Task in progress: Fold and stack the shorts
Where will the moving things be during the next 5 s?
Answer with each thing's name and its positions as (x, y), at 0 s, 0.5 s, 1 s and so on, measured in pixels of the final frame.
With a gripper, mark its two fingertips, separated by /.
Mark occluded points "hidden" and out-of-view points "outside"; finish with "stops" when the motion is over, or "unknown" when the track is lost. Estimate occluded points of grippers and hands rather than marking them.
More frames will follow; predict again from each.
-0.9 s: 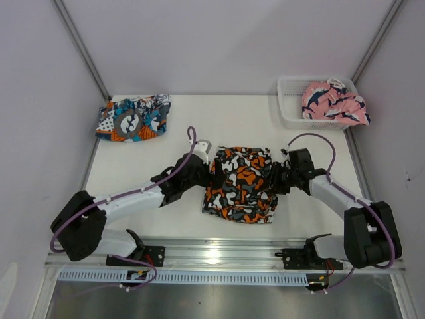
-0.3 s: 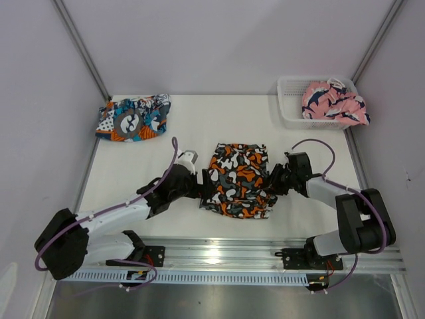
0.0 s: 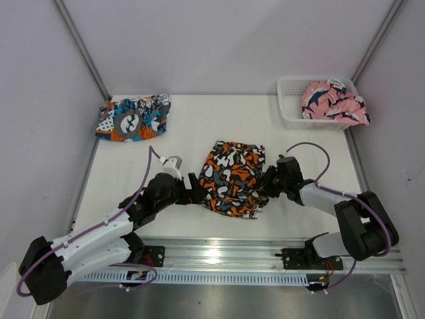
orange camouflage shorts: (232, 180) (217, 171) (207, 168) (205, 169) (213, 169) (223, 170) (224, 164) (219, 143) (206, 123) (187, 109) (163, 104)
robot's left gripper: (189, 191)/(207, 191) (180, 209)/(197, 202) (182, 205)/(196, 195) (188, 203)/(200, 192) (194, 197)/(204, 185) (202, 186)/(206, 181) (203, 181)/(204, 181) (195, 148)/(196, 147) (182, 125)/(183, 125) (178, 95)/(179, 95) (143, 99)/(144, 99)
robot's right gripper: (253, 188)/(257, 190) (237, 180)/(240, 183) (220, 182)/(224, 185) (216, 186)/(221, 188) (216, 190)/(220, 193) (216, 192)/(220, 194) (218, 193)/(225, 196) (230, 183)/(242, 188) (239, 183)/(252, 188) (239, 175)/(252, 179) (235, 178)/(248, 182)

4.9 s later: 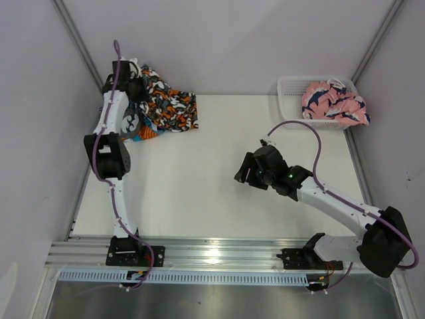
orange camouflage shorts: (165, 105) (155, 101) (149, 100) (142, 101) (134, 107) (131, 114) stops
robot's left gripper: (150, 99)/(151, 98) (142, 91)/(142, 91) (139, 89)/(139, 88) (128, 91)/(129, 90) (110, 111)/(110, 111) (94, 126)/(111, 117) (97, 113)/(117, 105) (116, 114)/(135, 105) (106, 137)/(121, 124) (108, 139)/(122, 126) (115, 120)/(131, 106)
robot's right gripper: (236, 177)/(249, 181) (227, 180)/(240, 184) (221, 182)/(234, 185) (216, 180)/(230, 183) (210, 181)/(223, 184) (208, 184)/(221, 186) (219, 186)/(232, 189) (231, 182)/(244, 185) (234, 182)/(246, 185) (234, 182)/(246, 186) (233, 181)/(251, 185)

